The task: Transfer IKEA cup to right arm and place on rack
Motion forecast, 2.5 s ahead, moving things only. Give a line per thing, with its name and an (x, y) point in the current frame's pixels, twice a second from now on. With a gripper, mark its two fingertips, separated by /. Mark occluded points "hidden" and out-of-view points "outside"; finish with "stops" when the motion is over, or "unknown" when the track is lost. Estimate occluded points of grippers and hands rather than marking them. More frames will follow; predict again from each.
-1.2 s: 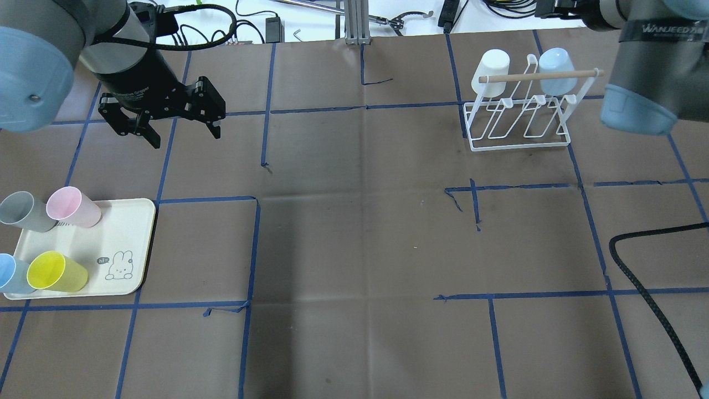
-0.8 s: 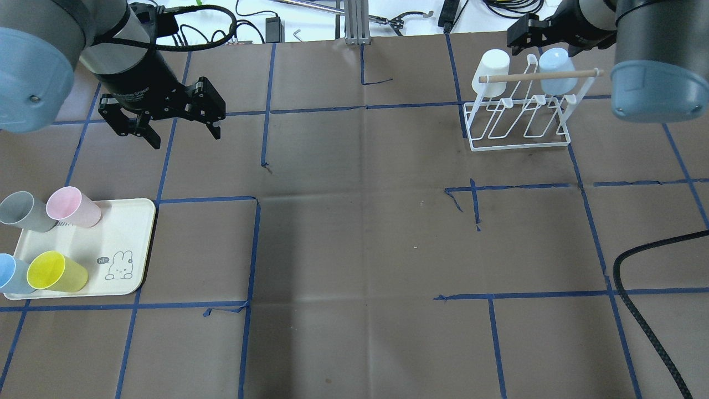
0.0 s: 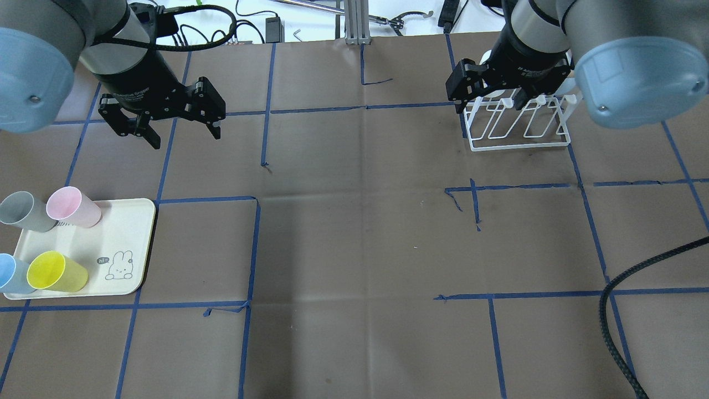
robot's right gripper: (460, 109)/(514, 106) (468, 126)/(527, 121) (480, 143)/(539, 136) (480, 150)/(539, 144) stops

